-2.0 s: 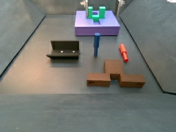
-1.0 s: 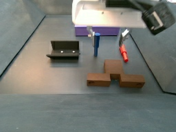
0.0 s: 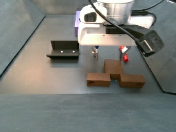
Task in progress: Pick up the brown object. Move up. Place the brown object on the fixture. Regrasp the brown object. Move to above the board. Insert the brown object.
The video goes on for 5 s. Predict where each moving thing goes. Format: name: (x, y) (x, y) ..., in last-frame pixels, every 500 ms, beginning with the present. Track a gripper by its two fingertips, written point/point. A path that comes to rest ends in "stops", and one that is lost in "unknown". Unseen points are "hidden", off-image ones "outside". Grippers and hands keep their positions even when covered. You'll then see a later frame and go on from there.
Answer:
gripper: (97, 59)/(119, 60) (99, 60)/(121, 61) (103, 63)/(125, 63) (104, 64)/(126, 64) (104, 63)/(126, 64) (104, 64)/(127, 65) (104, 65)/(126, 66) (103, 64)/(125, 66) (108, 63)/(118, 64) stops

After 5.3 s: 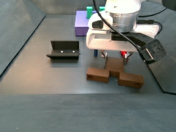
brown T-shaped block: (115, 73) (112, 67) (105, 62) (92, 54) (82, 50) (73, 51) (74, 49) (71, 47) (68, 45) (63, 41) (59, 41)
gripper: (109, 62)/(118, 63) (110, 53)/(121, 54) (100, 51)/(111, 53) (90, 40)/(101, 43) (83, 33)/(93, 37) (75, 34)/(85, 39) (74, 32)/(85, 34) (71, 29)/(82, 32) (66, 27)/(77, 29) (61, 23)/(71, 26) (57, 25)/(67, 27)

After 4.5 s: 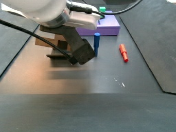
brown T-shaped block: (63, 41) (59, 41) (57, 45) (60, 45) (62, 46) stops
gripper: (61, 23)/(71, 26) (57, 25)/(67, 27) (55, 31)/(64, 32) (57, 33)/(66, 34) (52, 34)/(72, 35) (44, 20)/(66, 24) (41, 20)/(63, 23) (37, 20)/(60, 21) (35, 20)/(58, 20) (41, 25)/(63, 25) (47, 27)/(69, 27)

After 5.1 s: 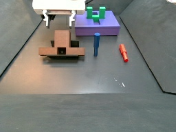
brown T-shaped block: (62, 46) (62, 46) (62, 46) (61, 46) (60, 46) (60, 46) (59, 45) (58, 45) (58, 45) (57, 39) (50, 14)
gripper: (48, 27)/(69, 27) (49, 27)/(70, 27) (49, 29)/(70, 29) (49, 34)/(69, 35) (50, 40)/(69, 40) (49, 43)/(68, 43) (53, 41)/(65, 42) (54, 41)/(63, 42) (54, 41)/(63, 41) (54, 40)/(63, 40) (46, 11)/(56, 12)

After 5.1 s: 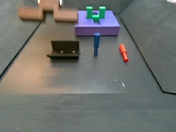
brown T-shaped block: (48, 9) hidden hidden hidden hidden hidden hidden hidden hidden (94, 3) (95, 5)
gripper: (44, 2)/(55, 3) outside outside outside outside outside outside outside outside outside outside

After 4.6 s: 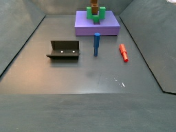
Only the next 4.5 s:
brown T-shaped block: (94, 3) (95, 5) (96, 7) (96, 9) (96, 10) (96, 12) (96, 13) (96, 14) (96, 15) (96, 15)
gripper: outside outside outside/(96, 0) (96, 1)/(96, 3) (96, 3)/(96, 5) (94, 5)/(94, 8) (94, 5)/(94, 8) (96, 5)/(96, 8) (95, 8)/(95, 10) (95, 9)/(95, 12)

